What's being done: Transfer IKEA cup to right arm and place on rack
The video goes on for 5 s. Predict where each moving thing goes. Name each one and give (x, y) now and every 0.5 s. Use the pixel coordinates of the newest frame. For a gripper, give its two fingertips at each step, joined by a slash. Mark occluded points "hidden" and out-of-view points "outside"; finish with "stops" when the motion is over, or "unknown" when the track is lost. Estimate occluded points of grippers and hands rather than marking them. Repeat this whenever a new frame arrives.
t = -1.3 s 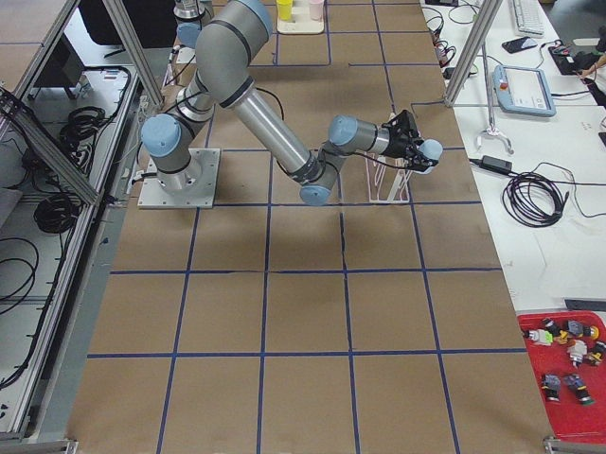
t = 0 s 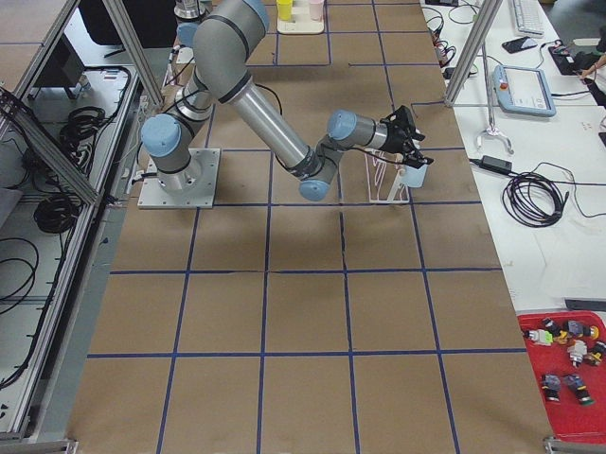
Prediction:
robot's right gripper: (425, 140)/(432, 162) (418, 123)/(425, 147) (395, 99)/(398, 124) (361, 61)/(362, 84) (329, 44)/(332, 63) (322, 47)/(325, 64) stops

